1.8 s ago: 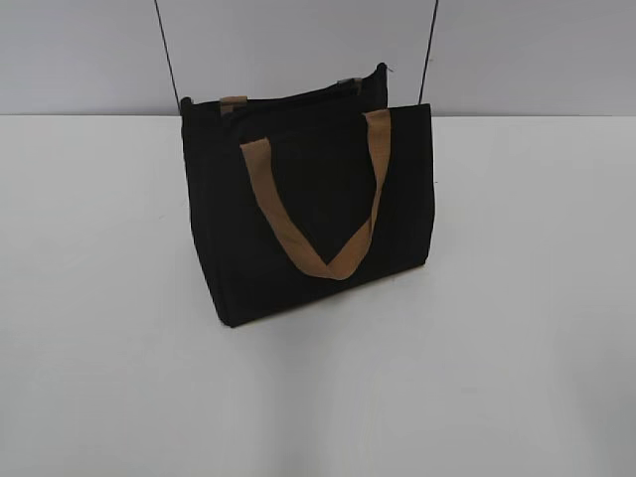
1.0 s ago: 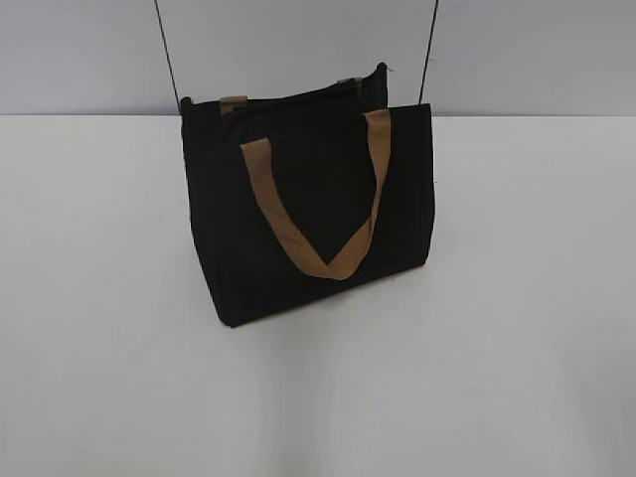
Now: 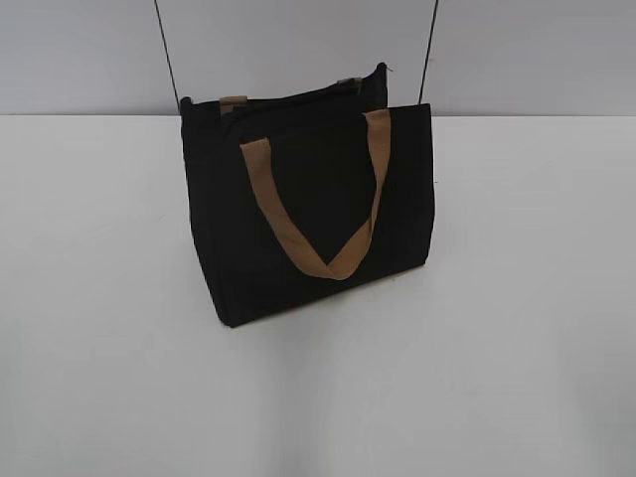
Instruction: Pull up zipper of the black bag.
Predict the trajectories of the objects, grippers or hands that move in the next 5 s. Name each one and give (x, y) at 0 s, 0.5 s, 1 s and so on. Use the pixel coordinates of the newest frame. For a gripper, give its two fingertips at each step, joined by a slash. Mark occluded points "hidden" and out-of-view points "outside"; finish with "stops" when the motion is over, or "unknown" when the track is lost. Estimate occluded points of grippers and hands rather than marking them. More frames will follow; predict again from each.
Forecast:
robot's left gripper: outside outside outside outside (38, 185)/(82, 197) (133, 238)/(164, 255) (195, 223)/(223, 241) (207, 212)/(231, 224) (215, 222)/(221, 225) (202, 203)/(203, 204) (151, 153)/(153, 154)

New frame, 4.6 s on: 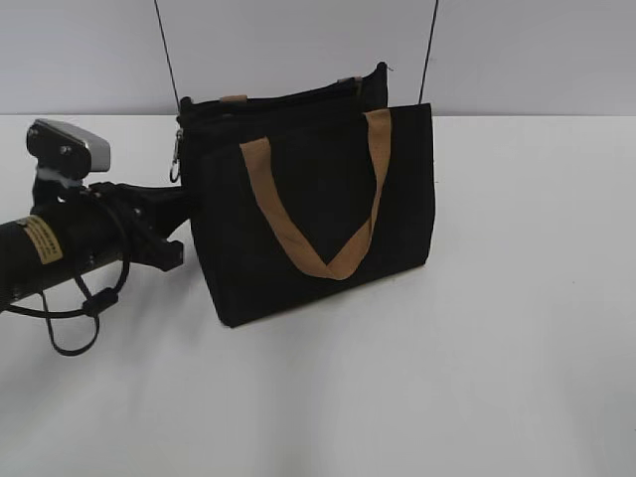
black tote bag with brown handles: (308, 199) (302, 200) (296, 202) (289, 204) (291, 204) stops
robot's left gripper: (191, 198)/(193, 198) (136, 139)/(137, 140) (89, 79)/(91, 80) (89, 64)/(91, 66) (112, 66)/(114, 66) (117, 63)/(119, 64) (117, 64)/(119, 65) (117, 64)/(119, 65) (116, 63)/(118, 64) stops
robot's right gripper: outside outside outside (628, 212)/outside (405, 150)/(439, 115) (240, 128)/(270, 91) (196, 161)/(223, 121) (186, 159)/(211, 123) (189, 153)/(205, 132) (193, 147)/(201, 136) (203, 131)/(203, 130)

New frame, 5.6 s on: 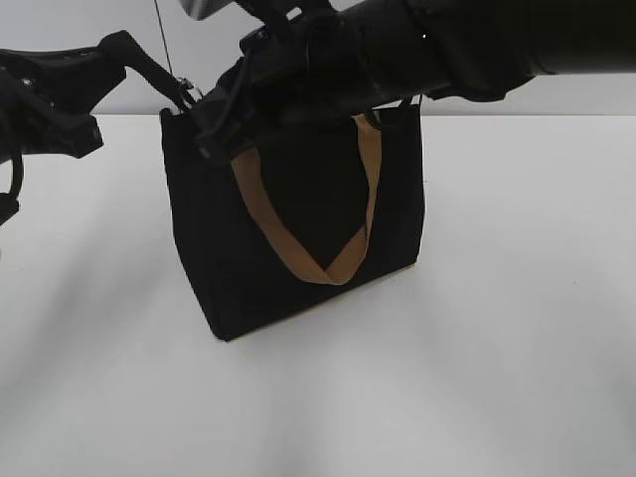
robot's left gripper: (111, 62)/(114, 63) (107, 57)/(109, 58) (82, 56)/(85, 57) (76, 54)/(78, 55) (74, 54)/(76, 55) (70, 54)/(73, 55) (70, 54)/(73, 55) (70, 55)/(72, 56) (63, 53)/(77, 58) (47, 66)/(90, 78) (25, 151)/(79, 160)
robot's right gripper: (207, 114)/(207, 114) (222, 110)/(222, 110) (242, 111)/(242, 111) (257, 127)/(257, 127) (295, 118)/(295, 118) (316, 110)/(316, 110) (355, 94)/(355, 94) (375, 90)/(375, 90) (364, 99)/(377, 98) (369, 88)/(401, 77) (372, 89)/(403, 77)

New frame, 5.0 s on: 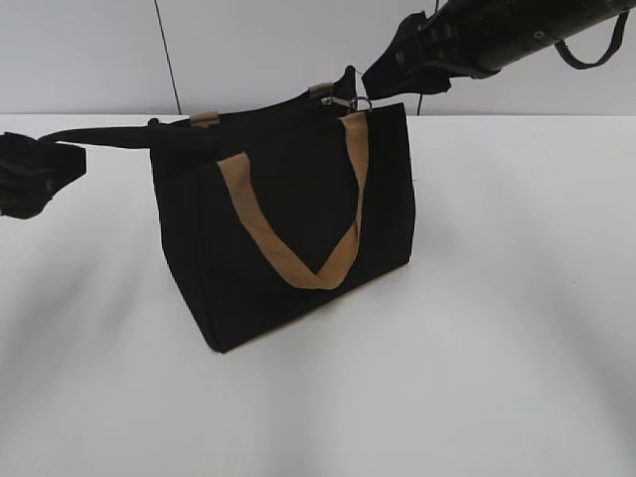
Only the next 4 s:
robot's left gripper: (25, 151)/(79, 160) outside/(55, 225) outside/(39, 248) outside/(19, 238) outside outside outside stops
robot's right gripper: (372, 89)/(403, 77) (373, 93)/(404, 80) (402, 107)/(435, 93) (559, 151)/(600, 146) outside outside outside stops

